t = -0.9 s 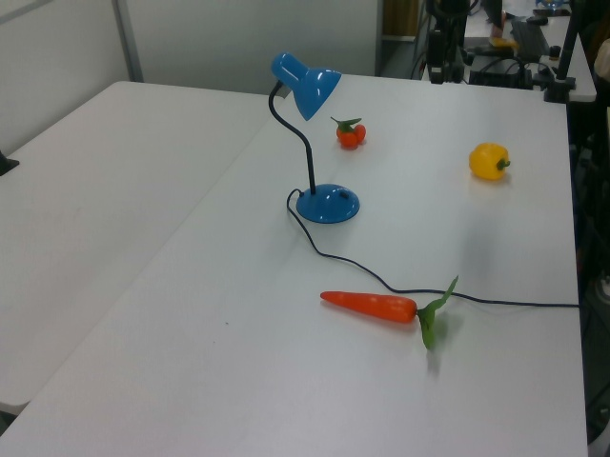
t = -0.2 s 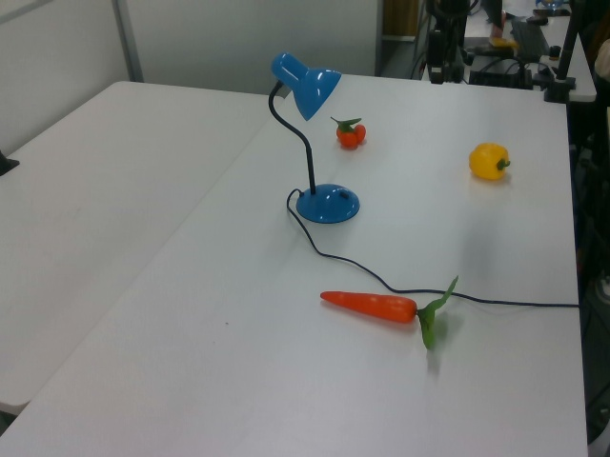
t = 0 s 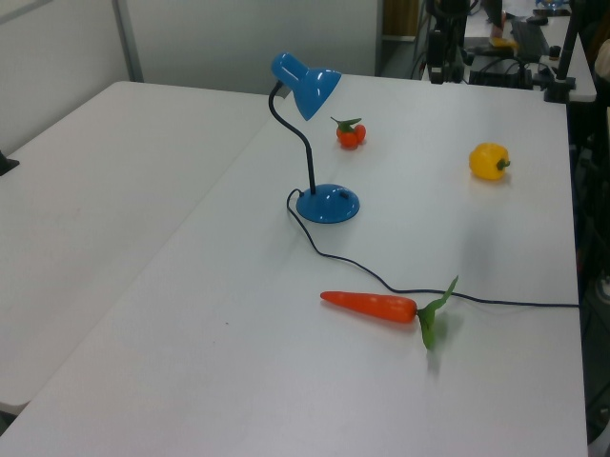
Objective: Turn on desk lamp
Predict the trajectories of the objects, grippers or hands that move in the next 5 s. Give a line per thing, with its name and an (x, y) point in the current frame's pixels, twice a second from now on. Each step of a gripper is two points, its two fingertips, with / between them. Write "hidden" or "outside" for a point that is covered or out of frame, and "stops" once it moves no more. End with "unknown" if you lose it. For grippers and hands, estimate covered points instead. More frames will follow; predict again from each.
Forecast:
black robot gripper: (437, 83)/(437, 80) (435, 85)/(436, 82) (437, 87)/(438, 85) (439, 85)/(440, 83) (424, 107)/(425, 104) (398, 140)/(399, 137) (376, 166)/(377, 163) (359, 179)/(361, 177) (346, 188)/(348, 185) (341, 193)/(343, 190) (340, 194)/(342, 191)

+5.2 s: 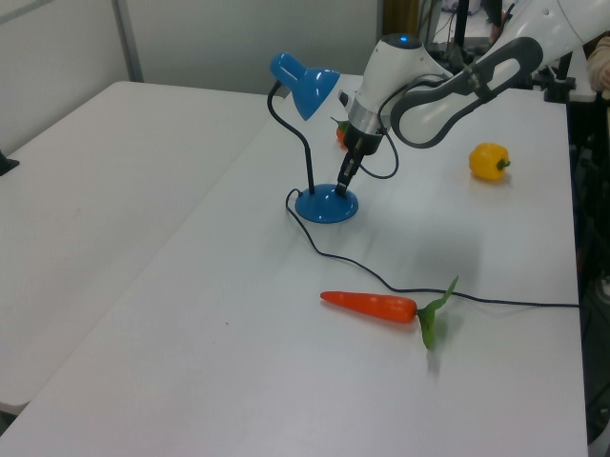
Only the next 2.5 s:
black robot gripper: (339, 194)/(341, 191) (338, 194)/(340, 191) (348, 187)/(350, 184) (392, 157)/(393, 154) (428, 114)/(429, 111) (441, 94)/(442, 91)

